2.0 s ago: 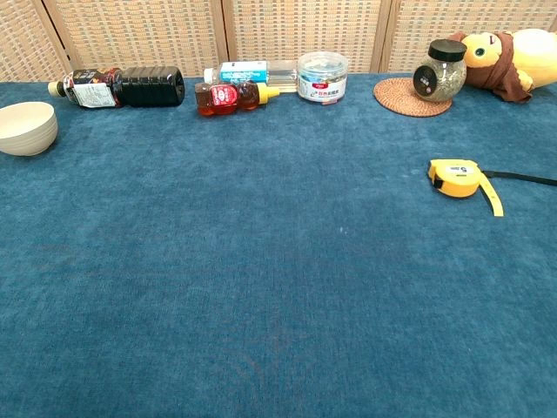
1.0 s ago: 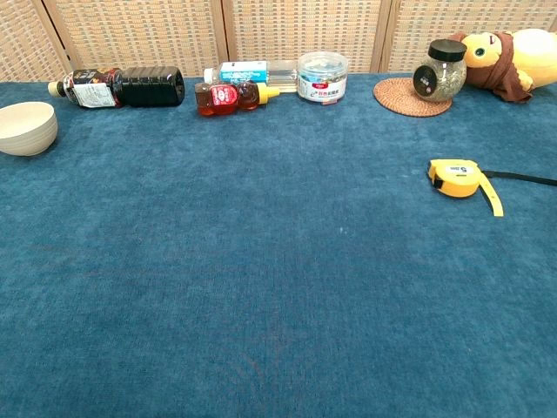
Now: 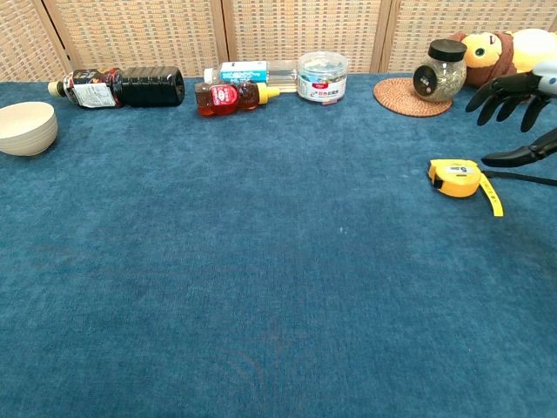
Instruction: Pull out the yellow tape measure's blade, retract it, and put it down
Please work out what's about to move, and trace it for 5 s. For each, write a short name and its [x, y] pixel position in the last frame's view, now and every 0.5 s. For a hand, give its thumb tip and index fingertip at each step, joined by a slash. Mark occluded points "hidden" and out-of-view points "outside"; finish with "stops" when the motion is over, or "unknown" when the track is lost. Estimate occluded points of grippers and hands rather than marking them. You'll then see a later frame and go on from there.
yellow tape measure: [455, 178] [455, 178] [455, 178] [455, 178] [457, 179] [461, 185] [467, 186] [473, 185] [478, 179] [463, 171] [449, 162]
right robot hand: [484, 160]/[467, 110] [456, 172]/[445, 127] [445, 183]/[437, 141] [446, 192]/[442, 153] [441, 193]/[447, 162] [441, 194]/[452, 167] [453, 200]/[457, 169] [462, 200]/[466, 167] [466, 196]/[470, 163] [452, 189]/[453, 153] [437, 184]/[434, 140]

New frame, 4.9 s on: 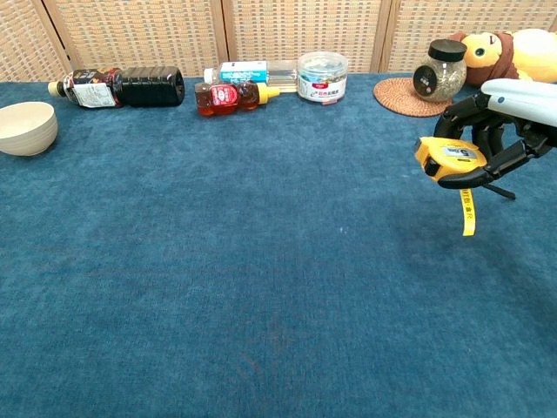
yellow tape measure: [452, 160] [437, 167] [422, 174] [411, 173] [405, 171] [403, 165] [402, 162] [404, 159] [408, 156] [414, 148] [422, 141]
left robot hand: outside [111, 103]/[117, 98] [211, 111]/[209, 100] [280, 111]/[273, 104] [311, 121]/[304, 114] [338, 123]/[331, 116] [358, 126]/[352, 120] [369, 128]/[362, 122] [375, 128]/[369, 123] [371, 131]/[368, 126] [363, 129]/[364, 125]
right robot hand: [440, 182]/[438, 139] [425, 192]/[421, 143] [410, 201]/[406, 149] [399, 201]/[396, 147] [392, 200]/[390, 145] [391, 196]/[389, 140] [390, 192]/[387, 135] [391, 189]/[389, 132] [395, 184]/[393, 129] [401, 176]/[399, 122] [409, 168]/[407, 115]

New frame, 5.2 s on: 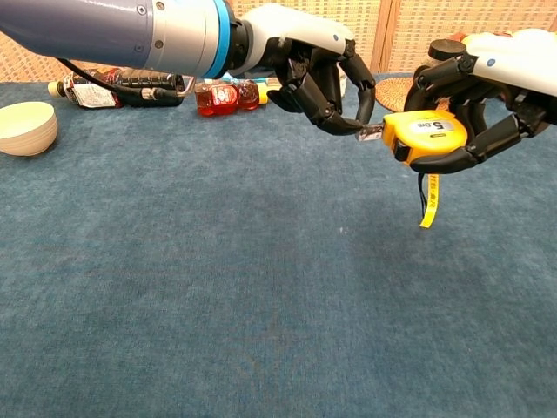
yellow tape measure: [426, 138] [445, 137] [470, 137] [485, 138] [497, 140] [508, 141] [501, 138] [477, 135] [459, 136] [460, 137] [471, 149]
left robot hand: [361, 127]/[362, 123] [329, 122]/[331, 117] [278, 122]/[281, 117] [218, 123]/[222, 118] [170, 124]/[175, 118] [139, 123]/[144, 118] [152, 118]/[157, 112] [222, 112]/[227, 107] [291, 119]/[296, 114] [299, 117]/[322, 101] [225, 96]/[262, 72]
right robot hand: [412, 165]/[411, 113] [431, 163]/[430, 113] [456, 162]/[455, 113] [471, 163]/[469, 114] [482, 164]/[481, 117] [492, 164]/[492, 117] [486, 162]/[484, 115] [462, 160]/[461, 110] [444, 161]/[443, 112] [445, 161]/[445, 113] [458, 171]/[458, 126]

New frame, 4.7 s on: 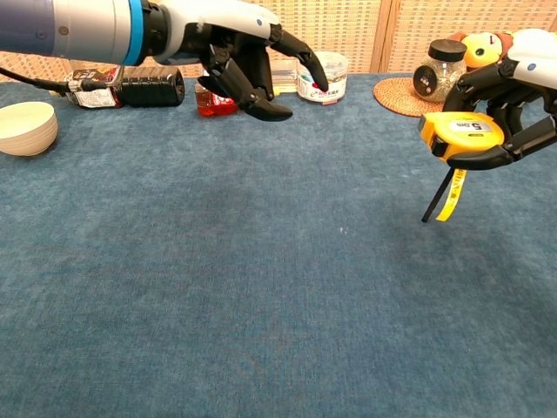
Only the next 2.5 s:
yellow tape measure: [462, 138] [477, 156] [473, 185] [459, 205] [453, 212] [453, 212]
left robot hand: [291, 114]/[326, 90] [181, 84]/[219, 61] [46, 90]/[94, 61] outside outside outside
right robot hand: [448, 161]/[448, 113] [464, 177]/[465, 134] [460, 204]/[463, 165] [463, 209]/[451, 152] [501, 172]/[504, 136] outside

